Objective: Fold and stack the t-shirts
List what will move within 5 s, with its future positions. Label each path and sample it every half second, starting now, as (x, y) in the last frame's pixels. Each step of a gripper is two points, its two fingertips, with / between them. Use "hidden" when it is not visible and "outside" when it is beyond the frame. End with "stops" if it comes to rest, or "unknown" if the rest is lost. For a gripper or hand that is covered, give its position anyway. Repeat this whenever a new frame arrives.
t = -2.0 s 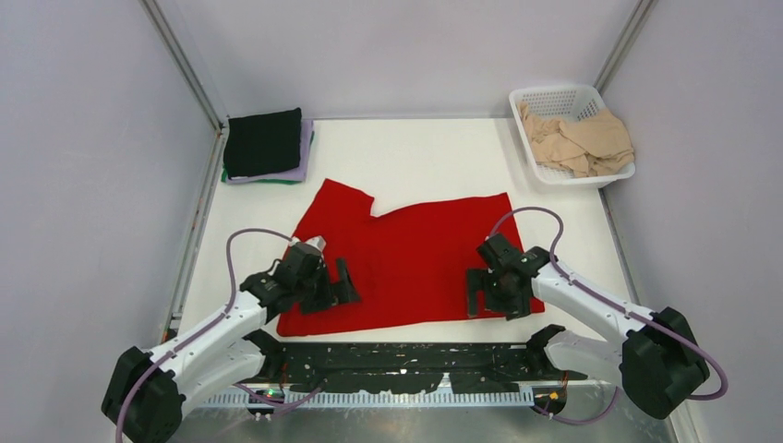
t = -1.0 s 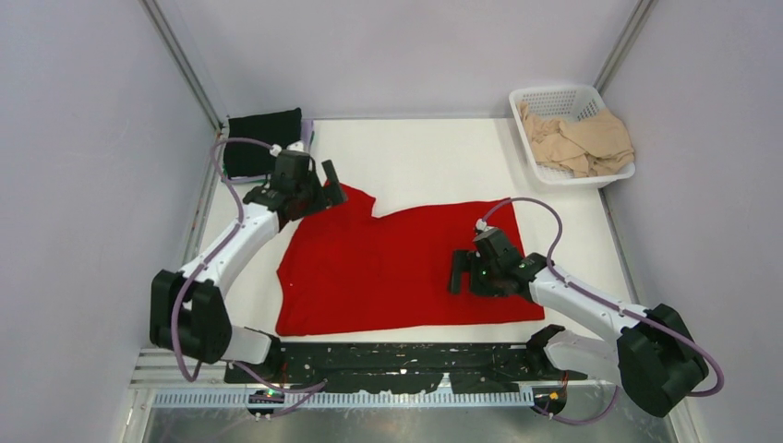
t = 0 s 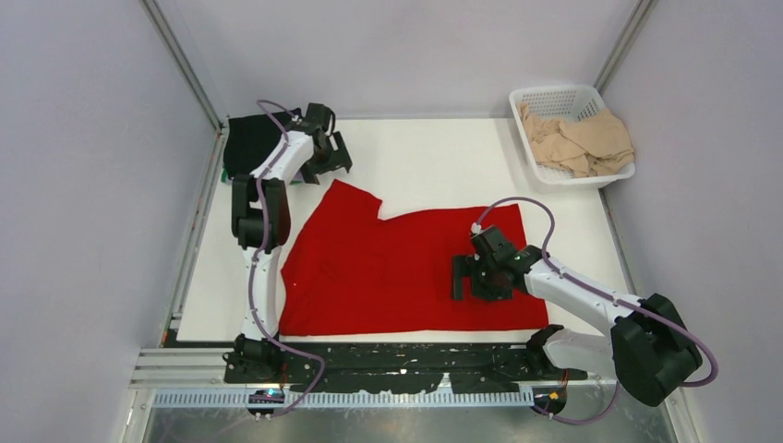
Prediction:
robot's left gripper: (320, 182)/(347, 171) (334, 187)/(357, 176) (350, 191)/(365, 186) (350, 195)/(361, 193) (354, 196)/(354, 196) (348, 196)/(348, 196) (350, 203)/(351, 203) (357, 202)/(357, 202) (352, 209)/(353, 209) (351, 213)/(352, 213) (349, 218)/(350, 218)
robot's right gripper: (452, 299)/(486, 299) (458, 302)/(492, 301) (461, 299)/(495, 298) (461, 298)/(495, 297) (461, 296)/(495, 295) (466, 277)/(502, 278) (493, 225)/(525, 239) (492, 194)/(519, 205) (499, 208)/(519, 215) (510, 217)/(515, 218) (515, 213)/(517, 213)

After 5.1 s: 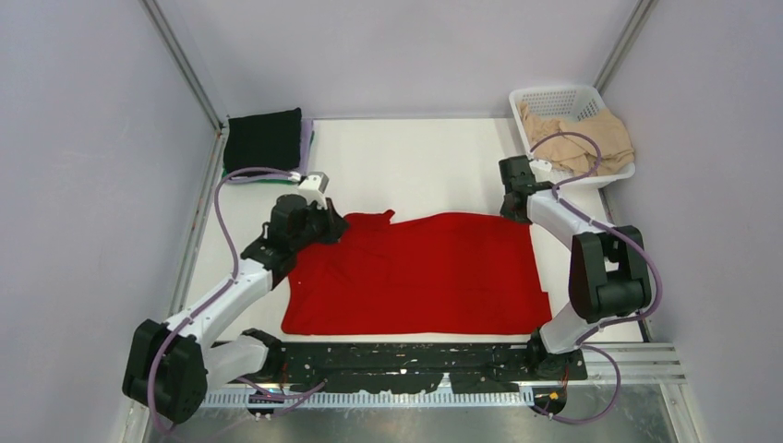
red t-shirt: (415, 275) (417, 282) (417, 289) (417, 290) (417, 290) (417, 286) (417, 274) (417, 242) (405, 239) (406, 235) (406, 232)
robot's left gripper: (347, 223)/(348, 223) (334, 246)/(335, 246) (320, 265)/(321, 264) (320, 289)/(321, 289) (299, 317)/(325, 303) (324, 290)/(350, 278) (328, 258)/(350, 236) (362, 177)/(377, 151) (390, 157)/(397, 128) (398, 144)/(404, 116) (385, 123)/(407, 100)
robot's right gripper: (515, 217)/(517, 217) (521, 233)/(523, 234) (521, 243)/(523, 243) (522, 256)/(525, 257) (519, 256)/(552, 270) (489, 243)/(522, 254) (457, 254)/(485, 262) (428, 276)/(455, 277) (382, 300)/(406, 291) (404, 259)/(435, 254) (446, 255)/(478, 257)

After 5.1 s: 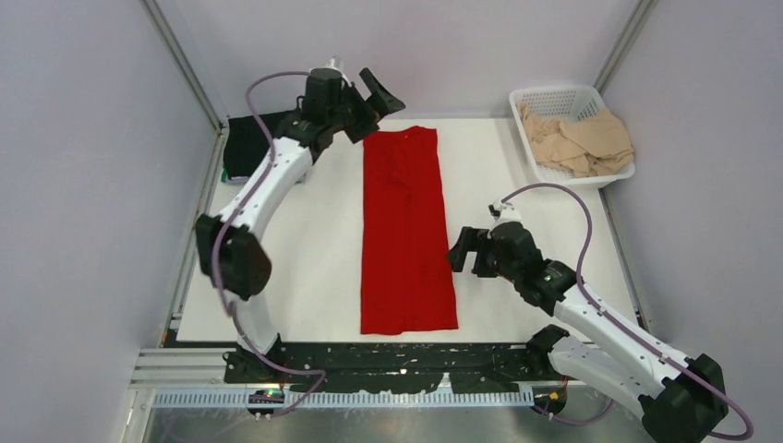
red t-shirt: (406, 231) (406, 231) (406, 231) (406, 232) (405, 228) (404, 209) (404, 198) stops
robot's left gripper: (381, 127)/(405, 106) (339, 299)/(368, 297) (352, 325)/(368, 322) (370, 328)/(370, 328) (380, 310)/(381, 310) (375, 258)/(375, 258) (368, 215)/(369, 214) (367, 194)/(368, 193) (356, 196)/(381, 182) (344, 252)/(372, 242) (355, 256)/(373, 248)
robot's right gripper: (447, 258)/(479, 259) (452, 305)/(473, 304) (450, 320)/(461, 320) (451, 323)/(453, 323) (447, 309)/(448, 309) (440, 253)/(442, 253) (441, 206)/(443, 206) (441, 190)/(442, 191) (430, 181)/(456, 191) (434, 229)/(461, 236) (437, 242)/(461, 248)

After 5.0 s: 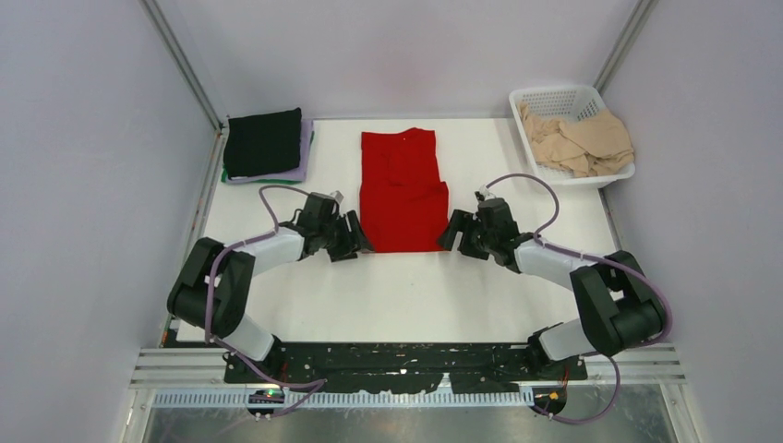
red t-shirt: (404, 192) (404, 203) (405, 215) (405, 225) (405, 224) (404, 211) (405, 202) (410, 197) (415, 192) stops
robot's left gripper: (357, 255)/(372, 249) (368, 252)/(369, 252) (367, 260)/(368, 260) (367, 283)/(368, 283) (351, 242)/(352, 242) (353, 191)/(353, 191) (360, 168)/(361, 168) (369, 168)/(369, 167) (352, 184)/(378, 169) (354, 193)/(380, 179) (376, 194)/(394, 186)
robot's right gripper: (437, 243)/(460, 249) (440, 246)/(445, 248) (441, 252)/(442, 253) (437, 284)/(439, 284) (445, 243)/(447, 243) (451, 196)/(453, 196) (449, 177)/(450, 177) (445, 176)/(446, 177) (430, 162)/(453, 173) (441, 179)/(466, 189) (450, 190)/(477, 197)

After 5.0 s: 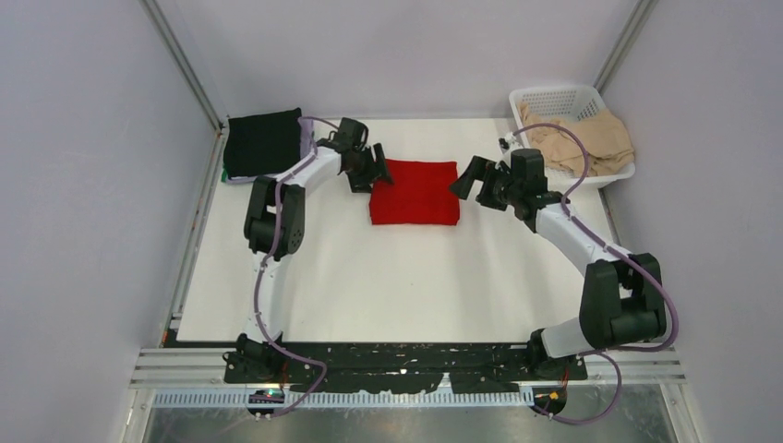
red t-shirt: (415, 192) (422, 192) (387, 189) (345, 173) (302, 145) (285, 131) (270, 122) (266, 138) (261, 141) (257, 144) (254, 146)
robot's left gripper: (374, 191)/(393, 183) (392, 188)/(393, 188) (356, 181)/(357, 182) (315, 146)/(316, 147) (287, 122)/(288, 123) (276, 103)/(277, 103) (263, 91)/(264, 91) (244, 109)/(245, 109) (212, 127)/(239, 125) (236, 120)/(271, 117) (278, 126)/(305, 134)
robot's right gripper: (450, 190)/(475, 198) (456, 194)/(483, 200) (463, 193)/(491, 199) (468, 192)/(498, 198) stops

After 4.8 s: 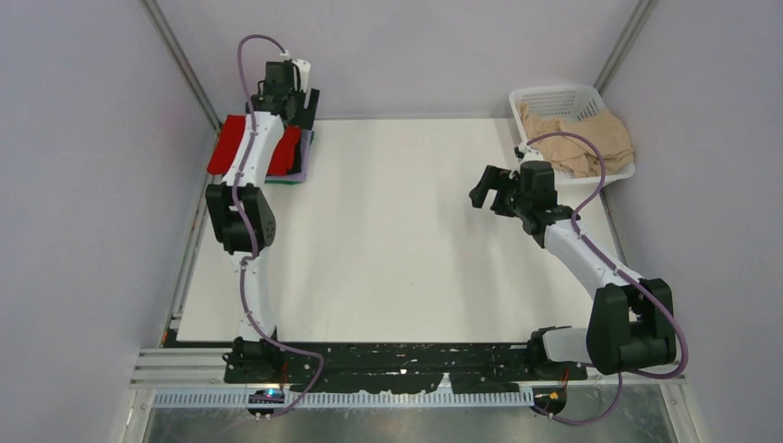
robot's left gripper: (275, 115)/(305, 122) (275, 133)/(298, 140) (275, 139)/(296, 146) (283, 139)/(285, 139) (282, 137)/(291, 140) (281, 137)/(289, 139) (286, 135)/(287, 135) (285, 129)/(286, 129) (284, 126)/(285, 126) (287, 124)/(289, 124) (292, 130)/(318, 117)

